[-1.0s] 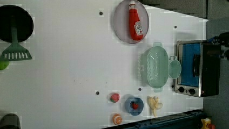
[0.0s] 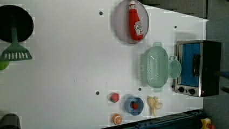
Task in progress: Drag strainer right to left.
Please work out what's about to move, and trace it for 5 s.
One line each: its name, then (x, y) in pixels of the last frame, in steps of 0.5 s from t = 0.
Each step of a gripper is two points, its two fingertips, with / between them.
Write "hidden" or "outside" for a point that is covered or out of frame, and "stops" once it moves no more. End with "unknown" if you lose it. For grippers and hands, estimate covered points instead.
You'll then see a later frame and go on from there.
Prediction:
green oval strainer: (155, 67) (155, 67) (155, 67) (155, 67) (149, 67) (143, 69) (132, 69) (121, 70) (114, 66) (108, 63) (97, 64)
black two-finger gripper: (214, 73)/(221, 89) (185, 66)/(190, 81) (156, 59)/(159, 73) (147, 58)/(147, 72) (142, 59)/(144, 73) (136, 61)/(137, 76) (122, 60)/(123, 77) (110, 62)/(111, 79) (101, 56)/(102, 74) (93, 53)/(93, 72) (81, 54)/(82, 74)

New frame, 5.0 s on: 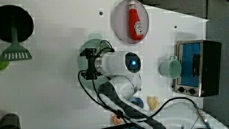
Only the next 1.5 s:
green oval strainer: (96, 64) (92, 67) stops
black two-finger gripper: (80, 55)/(81, 74) (75, 59)/(78, 78) (92, 56)/(98, 74) (114, 47)/(123, 66)

